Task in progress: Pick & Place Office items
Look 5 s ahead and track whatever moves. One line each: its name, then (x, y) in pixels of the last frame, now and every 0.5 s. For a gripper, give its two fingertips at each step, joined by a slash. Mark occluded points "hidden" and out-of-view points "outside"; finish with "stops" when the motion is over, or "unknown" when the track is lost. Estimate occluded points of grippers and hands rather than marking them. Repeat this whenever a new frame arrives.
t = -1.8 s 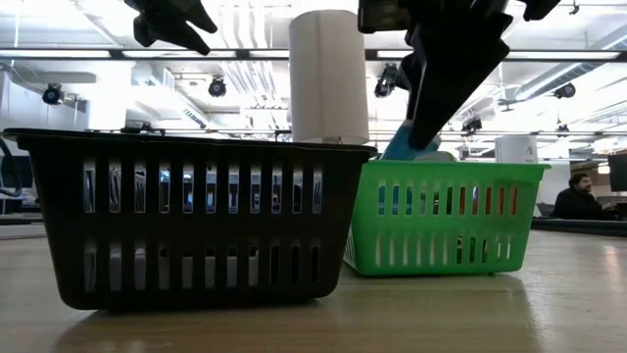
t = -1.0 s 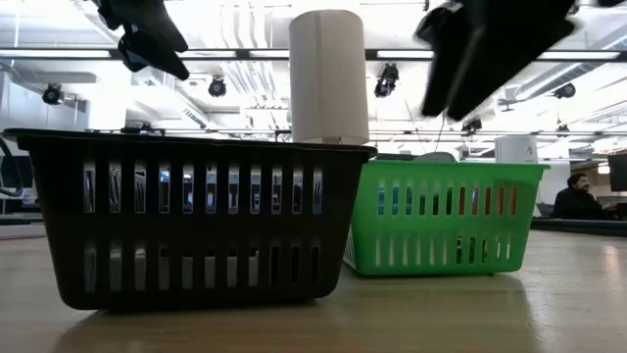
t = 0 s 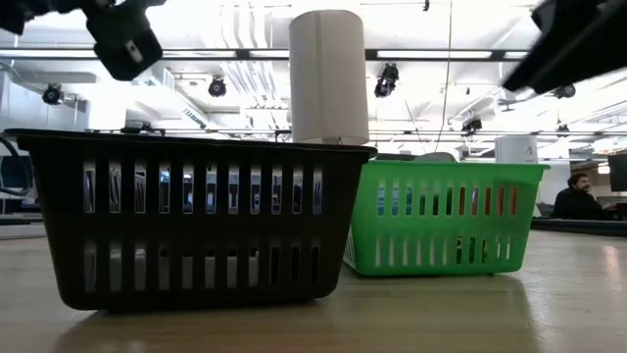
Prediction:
robot's left gripper: outside (174, 65)/(153, 12) (51, 192)/(64, 149) outside outside outside outside outside outside outside outside
robot's right gripper: (532, 92)/(505, 93) (448, 42)/(437, 43) (457, 86)/(446, 79) (456, 84)/(445, 78) (455, 83)/(445, 79) (455, 84)/(446, 79) (455, 84)/(445, 80) (453, 82)/(444, 78) (452, 81)/(444, 77) (452, 79)/(443, 77) (450, 76)/(441, 74)

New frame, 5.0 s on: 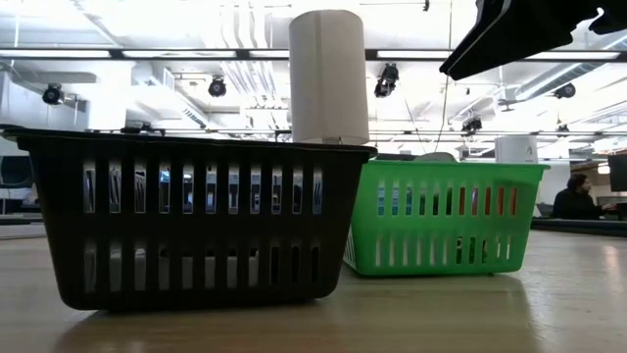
robot's right gripper: (450, 76)/(441, 74) (450, 77)/(441, 74) (450, 77)/(442, 76) (451, 80)/(444, 79) (451, 80)/(444, 80) (451, 80)/(444, 80) (455, 81)/(446, 82) (430, 19)/(413, 22) outside outside outside

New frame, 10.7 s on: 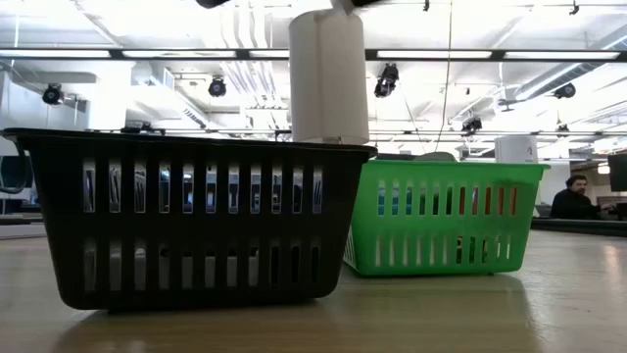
red and white office item: (342, 3) (362, 51) (381, 99) (401, 147) (415, 189) (417, 196) stops
robot's left gripper: outside (249, 41)/outside (232, 85)/(218, 43) (229, 84)/(213, 38) (227, 85)/(215, 38) (154, 117)/(127, 99) (42, 175)/(3, 199) (0, 208)/(30, 236) outside/(26, 241) outside/(37, 246) (32, 222)/(84, 239)
robot's right gripper: outside (387, 78)/(374, 79) (409, 157)/(394, 161) (417, 157)/(389, 168) (440, 152)/(400, 158) (471, 75)/(452, 76) (497, 57)/(501, 62) (479, 62)/(489, 65) (444, 7)/(456, 16) (439, 1)/(451, 11) (439, 7)/(451, 18)

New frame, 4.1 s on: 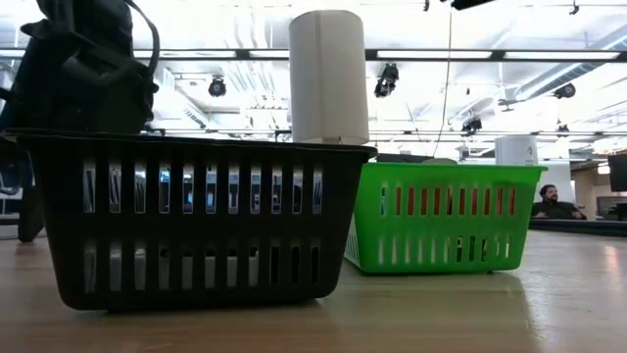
robot's left gripper: outside/(25, 243) outside/(38, 246) (47, 222)/(93, 238) (61, 227)/(52, 241) (74, 222)/(52, 239) (69, 216)/(7, 227) (70, 205)/(5, 212) (79, 197)/(20, 201) (60, 208)/outside (51, 211)/outside (49, 212)/outside
robot's right gripper: (440, 1)/(452, 10) (439, 2)/(451, 12) (440, 9)/(452, 20) (443, 12)/(452, 23) (442, 13)/(452, 23) (443, 15)/(451, 21) (437, 43)/(448, 43) (432, 69)/(445, 65) (431, 69)/(445, 65) (434, 75)/(446, 71) (435, 78)/(447, 73)

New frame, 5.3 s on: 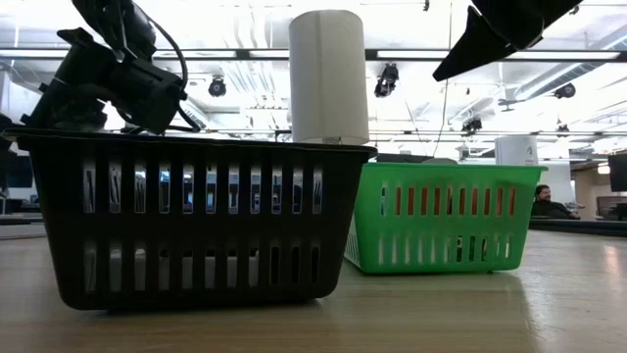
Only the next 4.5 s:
robot's left gripper: (49, 212)/outside (50, 212)/outside (38, 219)/outside (41, 219)/outside (42, 219)/outside (46, 217)/outside (58, 219)/outside (55, 228)/outside (46, 234)/outside (55, 235)/outside

